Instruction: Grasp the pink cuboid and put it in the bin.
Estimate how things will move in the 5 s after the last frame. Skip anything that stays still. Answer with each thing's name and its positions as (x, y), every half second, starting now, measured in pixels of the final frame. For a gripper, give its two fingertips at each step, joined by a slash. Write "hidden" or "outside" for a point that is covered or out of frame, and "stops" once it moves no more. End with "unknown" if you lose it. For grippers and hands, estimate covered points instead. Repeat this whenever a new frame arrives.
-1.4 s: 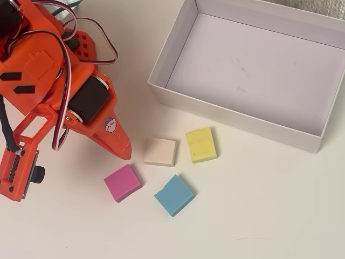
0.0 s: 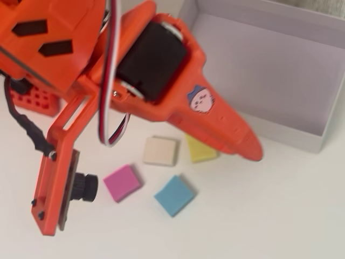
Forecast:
pink cuboid: (123, 183) (123, 183) (123, 183) (123, 183) hidden (122, 188) (144, 163) (200, 95) (240, 42) (223, 50) (223, 50)
orange robot gripper: (260, 159)/(256, 157) (214, 176)/(204, 162) (169, 192)/(152, 167) (142, 206)/(121, 170) (136, 214)/(118, 172) (127, 216)/(116, 176) (148, 179)/(138, 154) (211, 97)/(190, 94) (270, 27)/(236, 48) (275, 26)/(233, 72) (126, 141)/(134, 175)

